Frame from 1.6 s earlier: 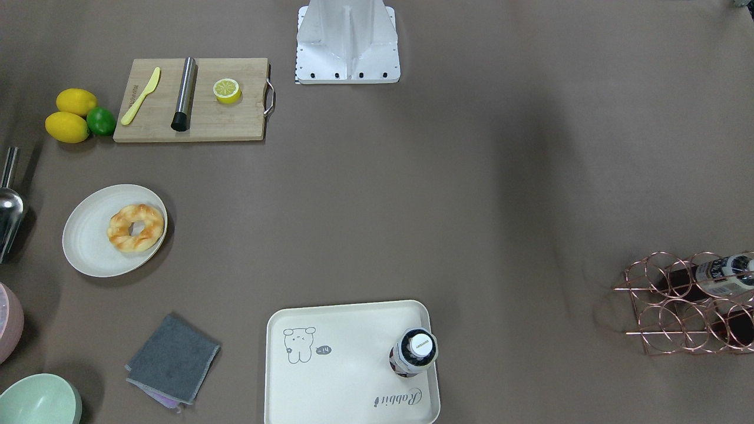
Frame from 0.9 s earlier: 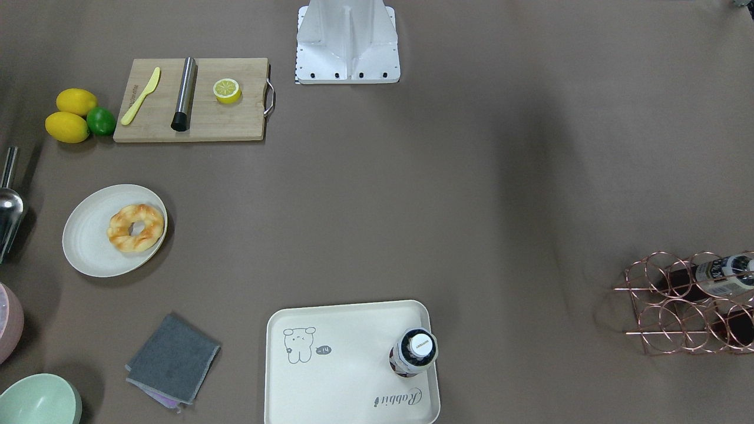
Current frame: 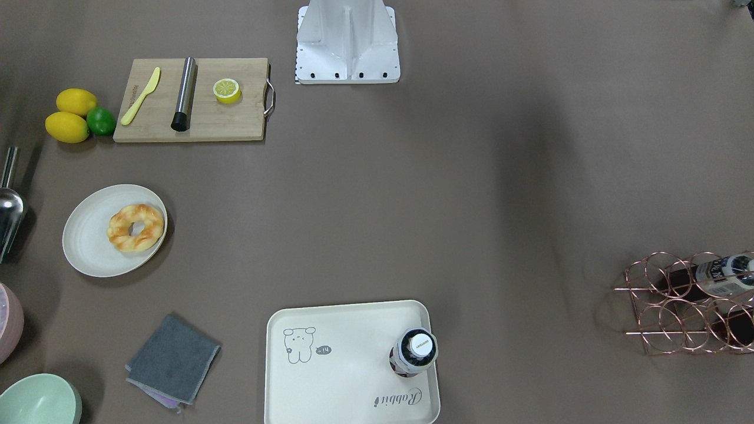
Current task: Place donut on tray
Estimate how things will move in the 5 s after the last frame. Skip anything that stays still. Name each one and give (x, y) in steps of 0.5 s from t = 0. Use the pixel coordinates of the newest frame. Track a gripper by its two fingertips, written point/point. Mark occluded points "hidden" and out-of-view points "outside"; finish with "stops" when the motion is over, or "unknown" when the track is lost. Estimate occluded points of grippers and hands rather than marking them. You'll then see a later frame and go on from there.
robot gripper: outside outside outside outside outside outside outside outside (46, 215)/(47, 220) (72, 223)/(74, 228) (88, 228)/(90, 233)

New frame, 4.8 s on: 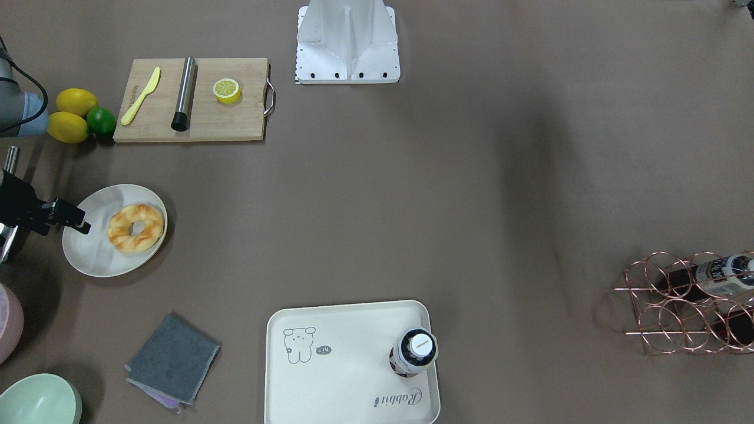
white plate with donut: (114, 231) (118, 231) (121, 232) (137, 239) (177, 259) (218, 279) (259, 308) (301, 350) (311, 362) (321, 373) (322, 375)
robot gripper: (88, 228)/(91, 233) (86, 228)/(89, 232) (84, 228)/(86, 231) (95, 234)/(97, 236) (133, 251)/(135, 254) (171, 268)/(172, 272) (212, 294)/(213, 298) (258, 334)/(260, 337) (272, 344)/(273, 349) (285, 355)/(286, 360) (242, 327)/(244, 333)

